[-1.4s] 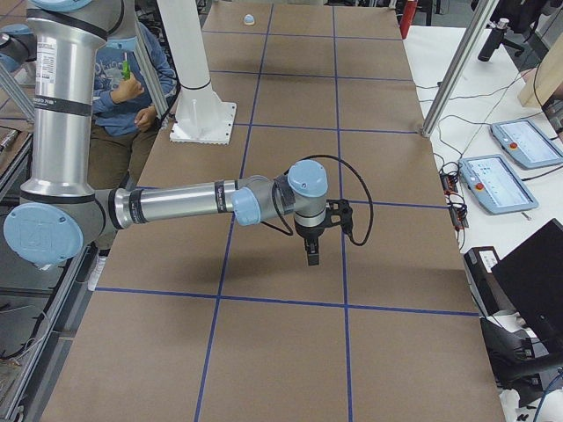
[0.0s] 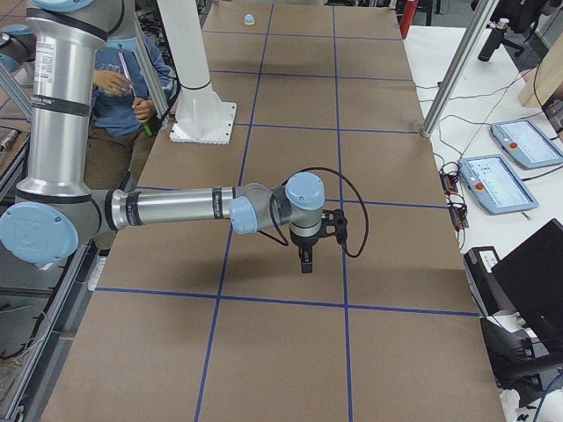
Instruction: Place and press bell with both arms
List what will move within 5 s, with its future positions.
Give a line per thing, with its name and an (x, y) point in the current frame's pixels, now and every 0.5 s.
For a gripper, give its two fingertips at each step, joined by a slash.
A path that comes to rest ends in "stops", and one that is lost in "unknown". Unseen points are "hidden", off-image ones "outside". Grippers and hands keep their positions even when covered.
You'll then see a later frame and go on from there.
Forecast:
robot's left gripper: outside/(295, 1) outside/(292, 4) (274, 9)/(272, 16) (255, 8)/(251, 15) (248, 7)/(244, 14) (249, 8)/(246, 14) (255, 11)/(253, 17) (253, 14)/(251, 20) (251, 17)/(248, 23) stops
robot's right gripper: (304, 240)/(307, 268) (296, 245)/(299, 274) (297, 242)/(301, 270) (296, 238)/(300, 265) (294, 233)/(300, 260) (294, 231)/(300, 257) (295, 230)/(301, 256) stops

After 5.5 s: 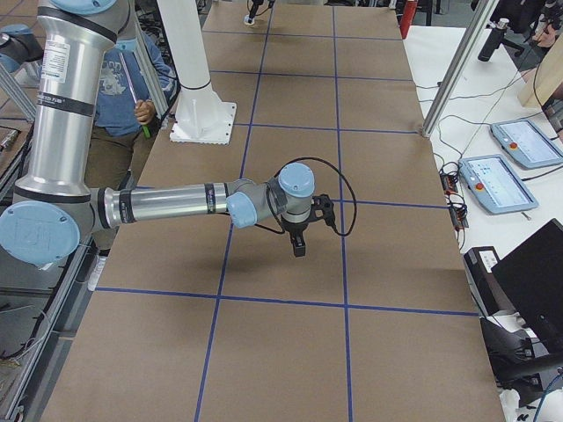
small blue and white bell: (249, 19) (249, 19) (249, 20) (248, 21) (253, 25) (264, 33) (276, 45) (292, 63) (303, 82) (305, 104) (306, 121)
robot's left gripper: (249, 19)/(246, 25) (248, 20)/(245, 25) (247, 21)/(245, 26) (246, 23)/(244, 26) (247, 24)/(245, 27) (256, 31)/(254, 33) (275, 47)/(274, 49) (293, 65)/(293, 68) (301, 85)/(302, 90) (306, 113)/(308, 122) (306, 119)/(307, 128)
robot's right gripper: (291, 227)/(297, 252) (291, 227)/(297, 252) (290, 227)/(297, 252) (291, 225)/(297, 251) (291, 224)/(297, 249) (291, 225)/(298, 250) (291, 225)/(298, 250) (296, 226)/(303, 251) (302, 225)/(310, 249) stops

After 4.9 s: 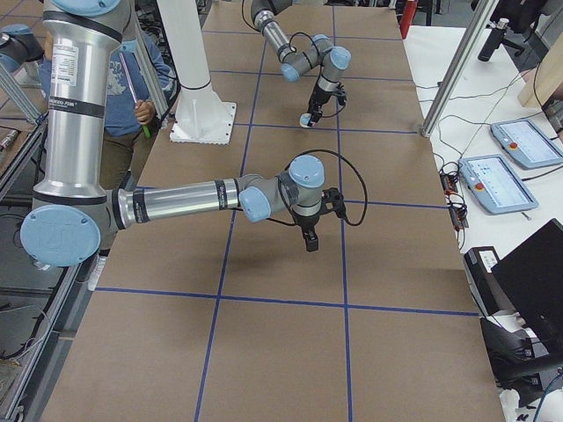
robot's left gripper: (306, 119)/(307, 127) (305, 120)/(306, 129) (305, 122)/(306, 131) (308, 118)/(309, 130) (315, 99)/(317, 109) (318, 75)/(320, 82) (319, 65)/(319, 72) stops
robot's right gripper: (302, 224)/(310, 248) (301, 224)/(309, 248) (300, 224)/(308, 248) (302, 219)/(310, 242) (316, 181)/(320, 202) (307, 130)/(306, 146) (304, 118)/(303, 121) (301, 120)/(301, 120) (303, 122)/(303, 122) (306, 124)/(306, 124) (312, 118)/(312, 118)

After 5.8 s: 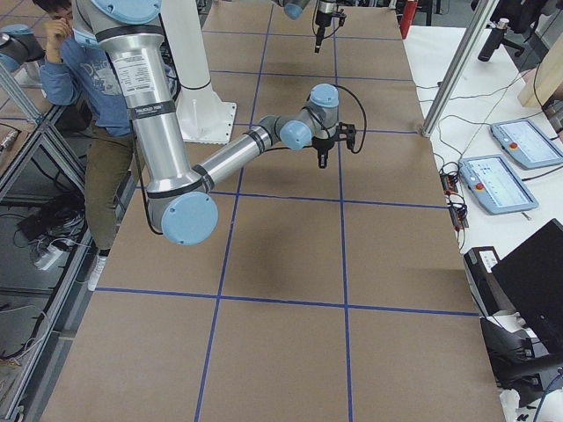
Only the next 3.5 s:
robot's left gripper: (315, 48)/(314, 55) (311, 24)/(307, 31) (308, 9)/(303, 15) (307, 6)/(303, 12) (306, 10)/(304, 13) (305, 11)/(304, 12) (306, 7)/(303, 12) (307, 5)/(302, 12)
robot's right gripper: (322, 166)/(322, 166) (323, 216)/(324, 219) (318, 249)/(319, 256) (314, 249)/(318, 269) (314, 244)/(321, 273) stops

